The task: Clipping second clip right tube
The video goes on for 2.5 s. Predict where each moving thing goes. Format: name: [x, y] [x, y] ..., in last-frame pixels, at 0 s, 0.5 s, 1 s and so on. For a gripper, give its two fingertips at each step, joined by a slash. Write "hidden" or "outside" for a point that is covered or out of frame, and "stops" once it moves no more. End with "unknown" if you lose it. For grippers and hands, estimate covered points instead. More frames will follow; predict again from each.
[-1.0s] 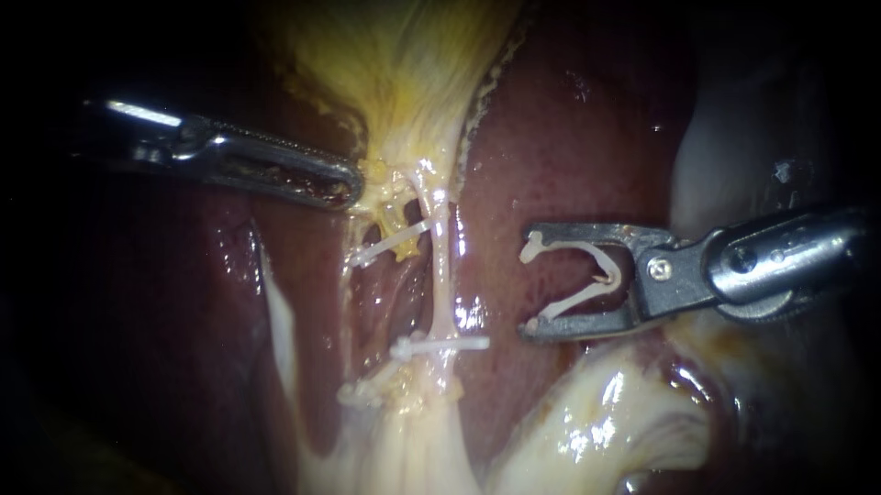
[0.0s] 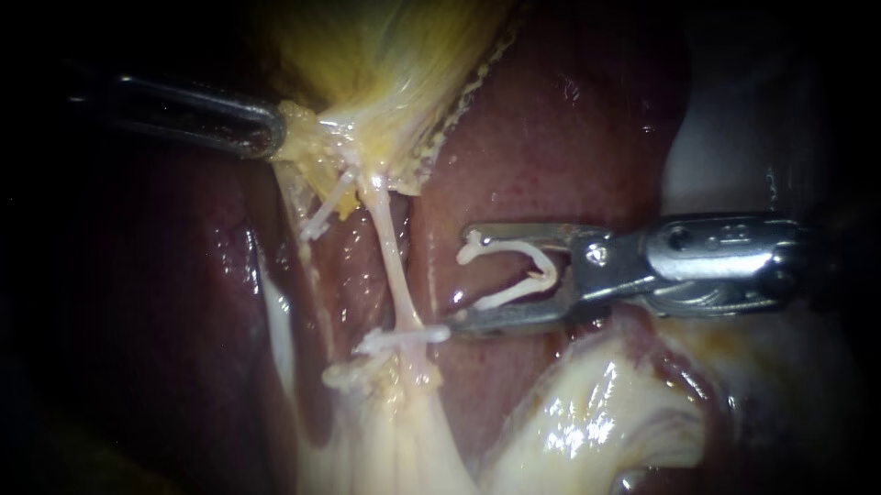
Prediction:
white polymer clip: [507, 274] [452, 276] [413, 304] [407, 317] [401, 329] [396, 340]
closed white clip: [403, 340] [403, 340] [405, 346] [406, 354] [408, 362] [409, 368]
right gripper: [463, 232]/[446, 325] [410, 246]/[387, 322] [376, 278]/[352, 349] [364, 302]/[347, 356] [351, 326]/[343, 362] [341, 345]/[339, 367]

